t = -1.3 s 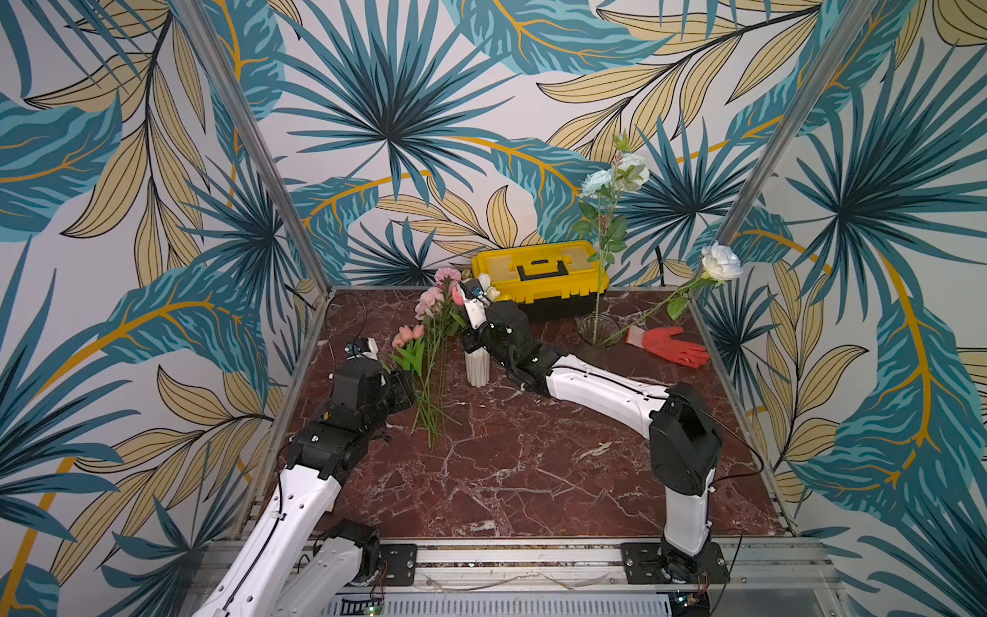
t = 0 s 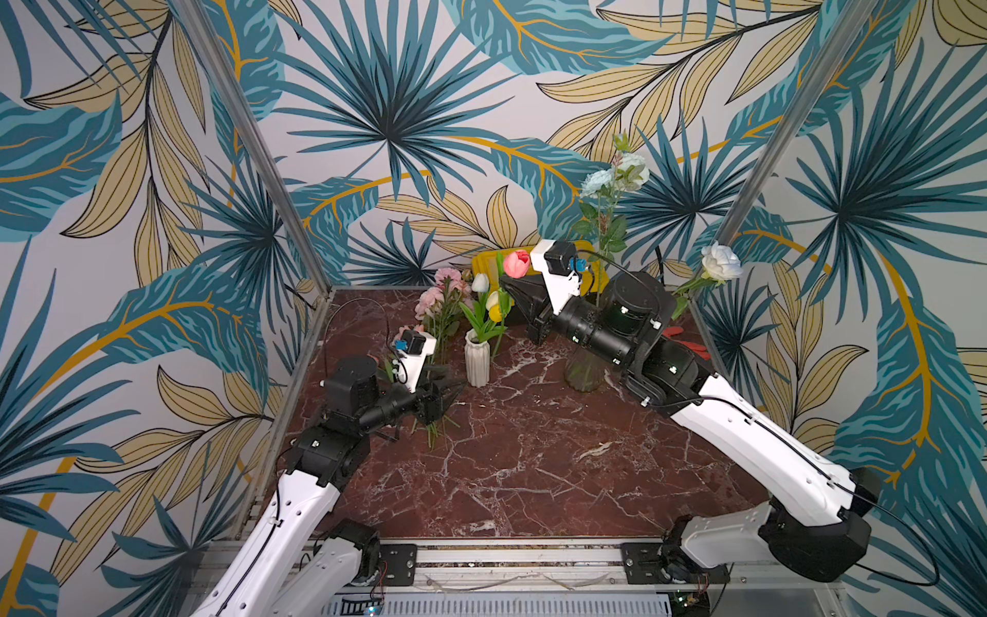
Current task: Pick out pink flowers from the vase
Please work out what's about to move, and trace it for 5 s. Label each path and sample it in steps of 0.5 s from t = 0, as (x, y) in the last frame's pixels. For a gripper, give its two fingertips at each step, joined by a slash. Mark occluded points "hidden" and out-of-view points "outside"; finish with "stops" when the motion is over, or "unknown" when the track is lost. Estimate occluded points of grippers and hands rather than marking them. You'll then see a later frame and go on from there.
pink tulip: (506, 302) (500, 340) (497, 358) (497, 356) (456, 351) (425, 355) (409, 376) stops
robot's left gripper: (451, 369)/(467, 382) (478, 369)/(489, 387) (487, 377)/(494, 394) (491, 385)/(493, 388) (486, 378)/(487, 378) (437, 390)/(438, 389) (426, 396)/(427, 396) (422, 403)/(424, 400) (410, 393)/(424, 378) (367, 377)/(403, 359) (363, 386)/(402, 380)
robot's right gripper: (501, 280)/(502, 279) (486, 347)/(486, 346) (498, 335)/(499, 334) (496, 340)/(497, 339) (496, 345)/(503, 330) (517, 337)/(528, 321) (519, 338)/(530, 323) (518, 342)/(530, 327) (525, 349)/(537, 333) (564, 395)/(598, 366) (605, 414)/(645, 401)

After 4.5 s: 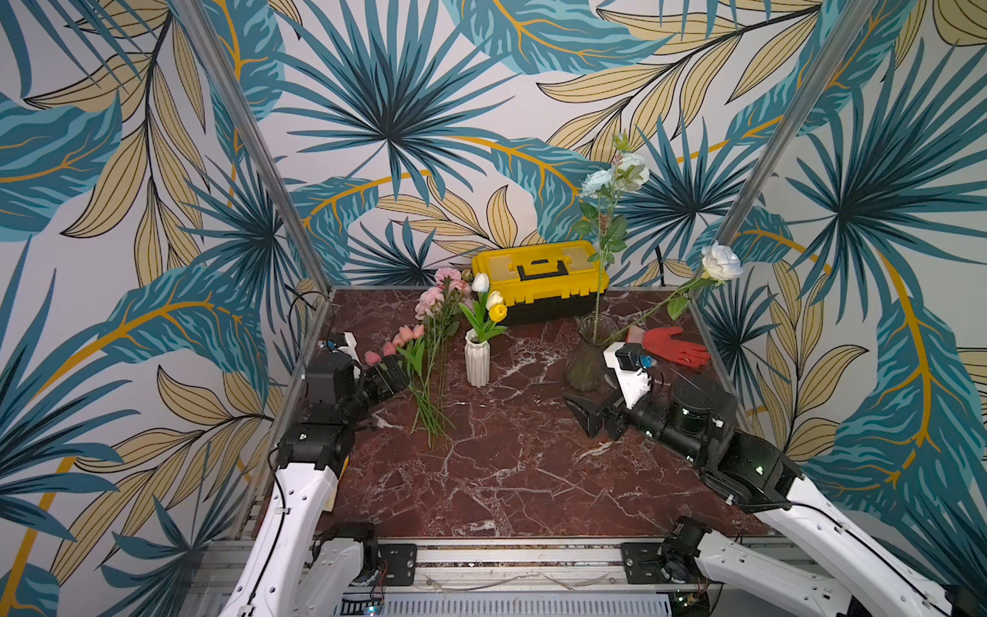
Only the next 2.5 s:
robot's left gripper: (367, 377)/(403, 359) (363, 386)/(402, 380) (361, 383)/(399, 378) (363, 367)/(402, 365) stops
robot's right gripper: (564, 395)/(598, 366) (605, 414)/(645, 401) (638, 374)/(680, 378) (631, 367)/(669, 372) stops

